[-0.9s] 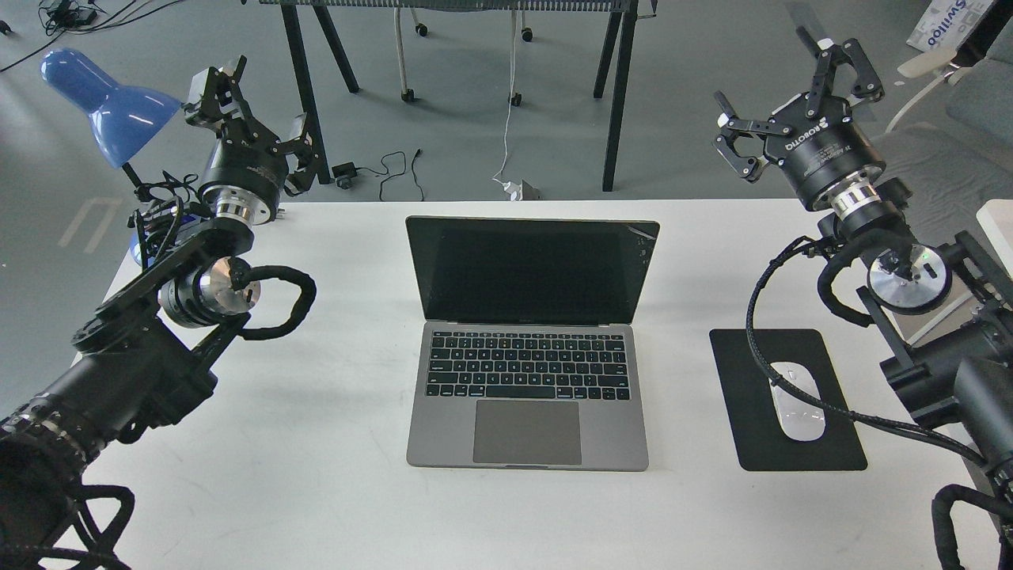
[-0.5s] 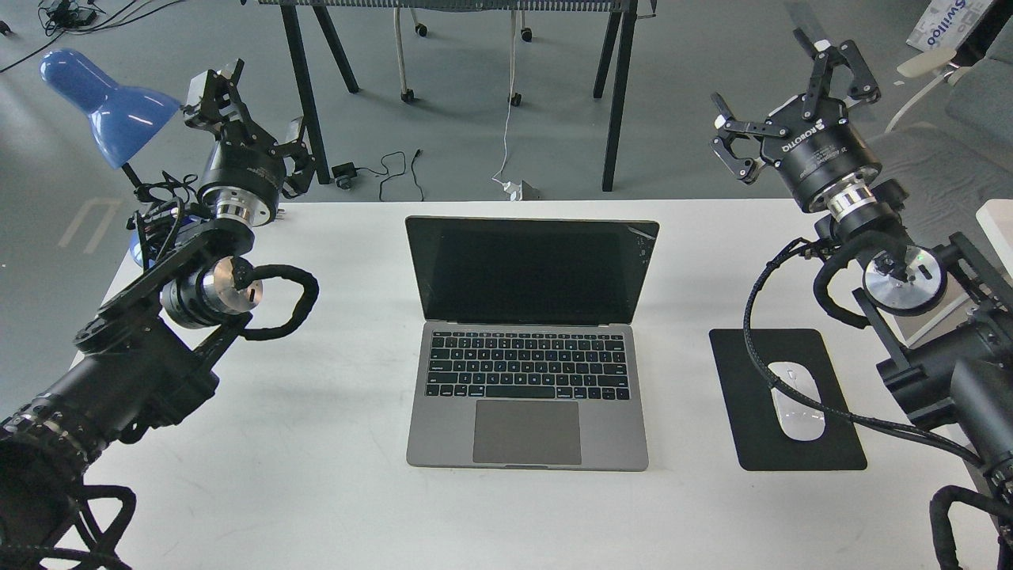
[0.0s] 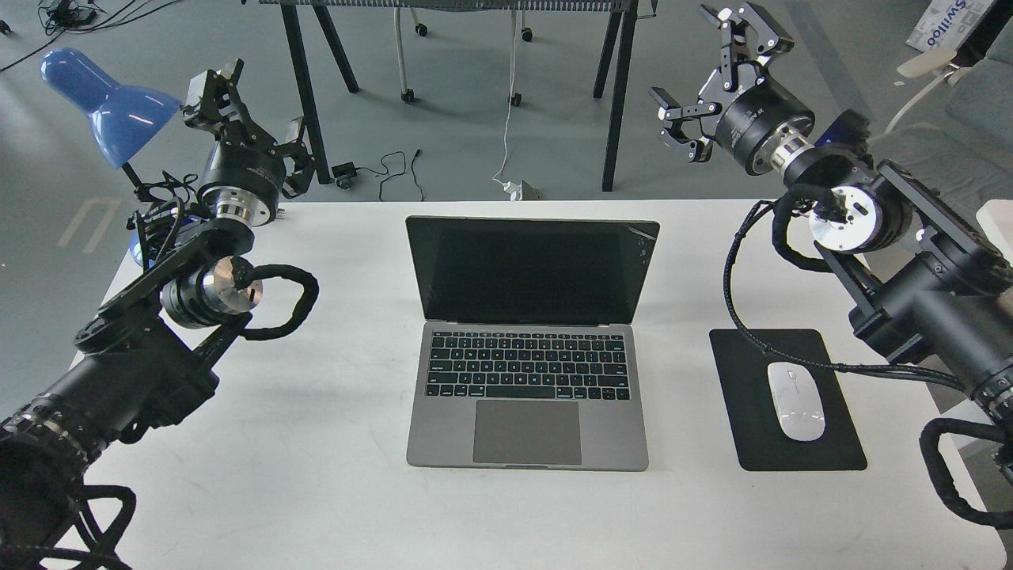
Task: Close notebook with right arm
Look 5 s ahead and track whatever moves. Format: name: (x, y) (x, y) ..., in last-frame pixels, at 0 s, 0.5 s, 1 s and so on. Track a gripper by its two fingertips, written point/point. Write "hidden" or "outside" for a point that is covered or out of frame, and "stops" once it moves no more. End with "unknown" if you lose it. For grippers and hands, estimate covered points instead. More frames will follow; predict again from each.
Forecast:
grey laptop: (530, 344) (530, 344) (530, 346) (530, 356) (529, 379) (529, 394) stops
robot's right gripper: (695, 11)/(652, 86) (618, 84)/(612, 153) (592, 126)/(603, 188) (571, 158)/(591, 217) (534, 229)/(566, 278) (523, 327)/(564, 366) (540, 376)/(584, 411) (547, 384)/(591, 416) (550, 125)/(570, 186) outside/(680, 35) outside/(723, 48)

